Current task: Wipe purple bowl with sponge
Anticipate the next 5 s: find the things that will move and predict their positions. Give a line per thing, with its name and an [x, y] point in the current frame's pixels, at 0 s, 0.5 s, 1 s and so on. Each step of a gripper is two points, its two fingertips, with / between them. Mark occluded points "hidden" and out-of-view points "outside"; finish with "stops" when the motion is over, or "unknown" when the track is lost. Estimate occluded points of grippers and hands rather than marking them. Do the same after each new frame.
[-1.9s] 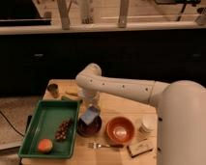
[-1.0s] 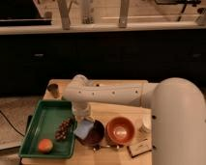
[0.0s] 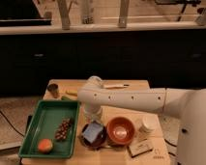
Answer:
blue sponge: [93, 132] [95, 128] [91, 128] [90, 129] [95, 130] [99, 131] [98, 130] [96, 129] stops
robot's right gripper: [94, 126]/[92, 126] [97, 122]/[95, 122] [91, 120]/[89, 120] [90, 125]/[87, 125] [98, 129]/[96, 129] [101, 125]/[99, 125] [98, 123]/[96, 122] stops

